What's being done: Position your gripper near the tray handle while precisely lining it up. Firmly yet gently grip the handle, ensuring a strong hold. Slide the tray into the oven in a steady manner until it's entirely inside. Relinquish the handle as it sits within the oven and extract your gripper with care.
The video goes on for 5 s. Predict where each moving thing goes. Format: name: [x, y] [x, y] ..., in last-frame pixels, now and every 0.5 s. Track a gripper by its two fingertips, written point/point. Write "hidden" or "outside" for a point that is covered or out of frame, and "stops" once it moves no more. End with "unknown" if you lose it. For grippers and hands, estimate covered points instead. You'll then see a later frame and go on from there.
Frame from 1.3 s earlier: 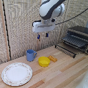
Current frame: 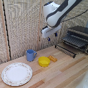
gray metal oven tray: [76, 40] [76, 40] [76, 40] [76, 40] [76, 40] [76, 40] [76, 40] [76, 41] [76, 41] [77, 40] [79, 40]
gripper: [56, 36]/[50, 40] [59, 35]/[53, 39] [62, 35]/[57, 40] [63, 36]/[59, 42] [65, 36]/[61, 42] [69, 37]/[65, 43] [71, 39]/[67, 45] [72, 41]/[69, 46] [70, 42]/[69, 44] [69, 44]/[69, 45] [70, 42]/[70, 42]

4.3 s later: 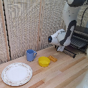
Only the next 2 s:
gray metal oven tray: [76, 41] [78, 40] [80, 39] [82, 39] [84, 38]
gripper: [69, 44]/[69, 44] [69, 43]/[69, 44] [71, 41]/[71, 41] [73, 41]/[73, 41] [76, 40]/[76, 40]

